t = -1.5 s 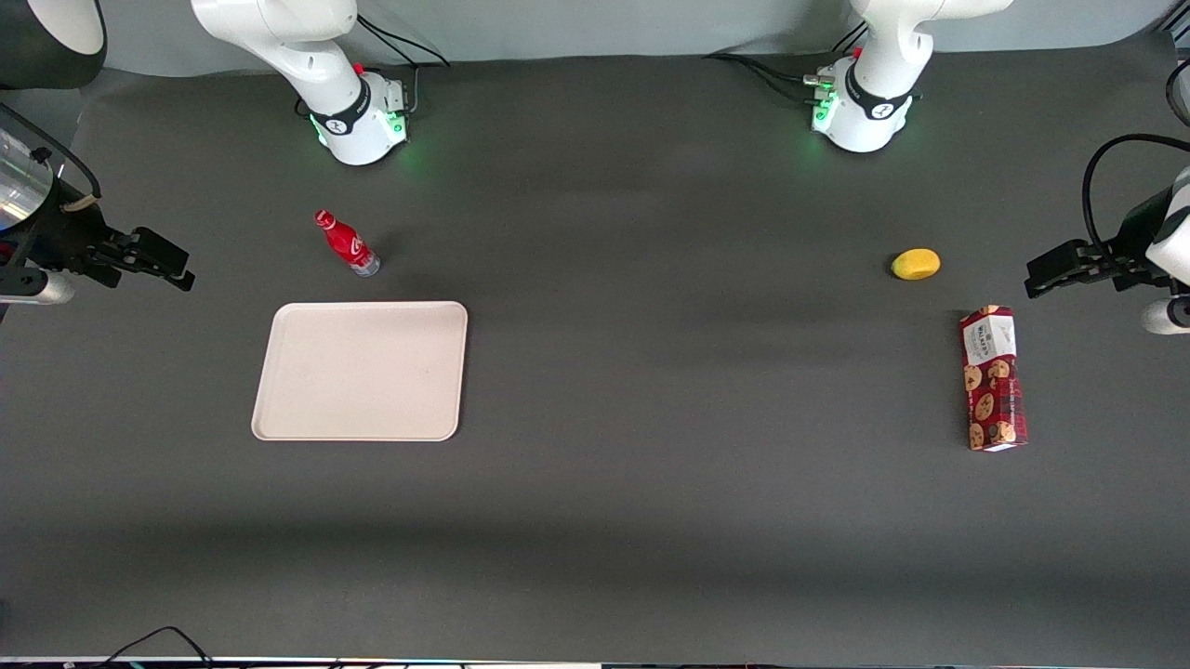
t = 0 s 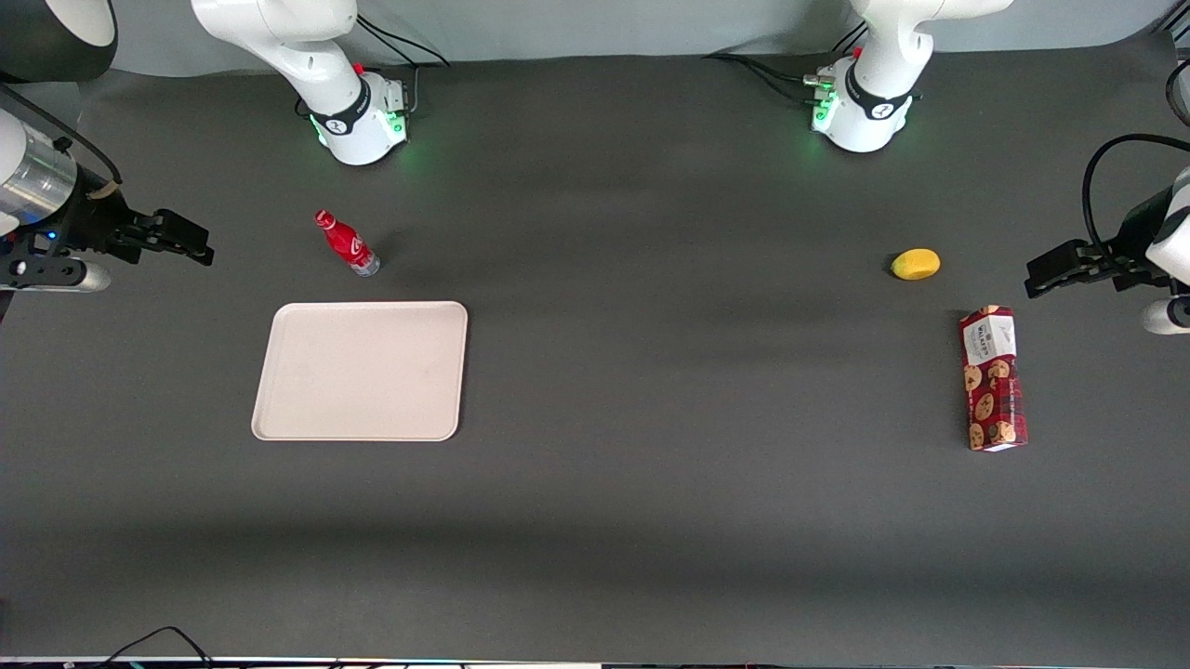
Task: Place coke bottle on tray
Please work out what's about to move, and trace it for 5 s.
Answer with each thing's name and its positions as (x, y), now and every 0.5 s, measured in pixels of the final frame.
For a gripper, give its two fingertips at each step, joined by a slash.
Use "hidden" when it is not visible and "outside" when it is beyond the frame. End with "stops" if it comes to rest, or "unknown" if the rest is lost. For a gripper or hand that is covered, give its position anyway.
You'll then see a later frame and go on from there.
gripper: (144, 256)/(211, 257) (210, 235)/(277, 228) (235, 225)/(299, 216) (294, 245)/(348, 238) (310, 237)/(360, 229) (304, 247)/(352, 235) (310, 249)/(357, 237) (310, 243)/(357, 231) (312, 238)/(357, 227) (326, 238)/(348, 233) (323, 234)/(345, 229)

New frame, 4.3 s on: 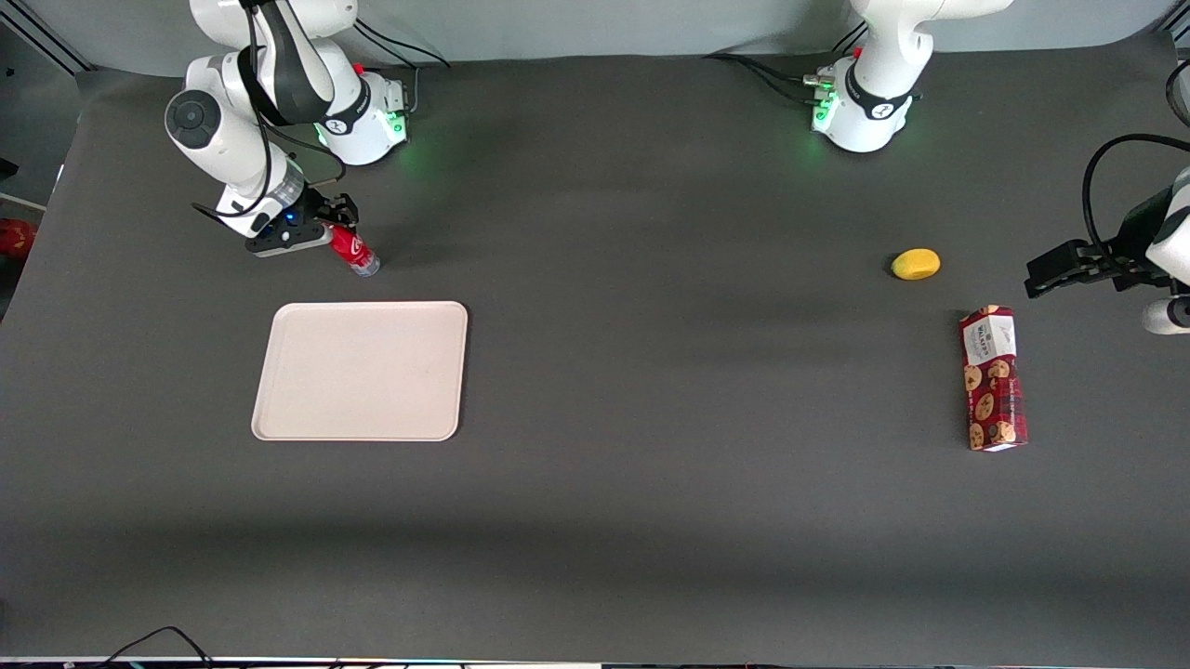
red coke bottle: (348, 243) (347, 243) (319, 232) (273, 237) (247, 275) (252, 338) (258, 357) (267, 368) stops
gripper: (319, 238)/(353, 230) (326, 237)/(348, 232) (295, 223)/(319, 216) (225, 189)/(255, 180) (200, 273)/(229, 262) (221, 330)/(248, 320) (231, 347)/(257, 338) (234, 363)/(258, 354) (247, 364)/(270, 355) (236, 372)/(269, 359) (192, 376)/(245, 355)

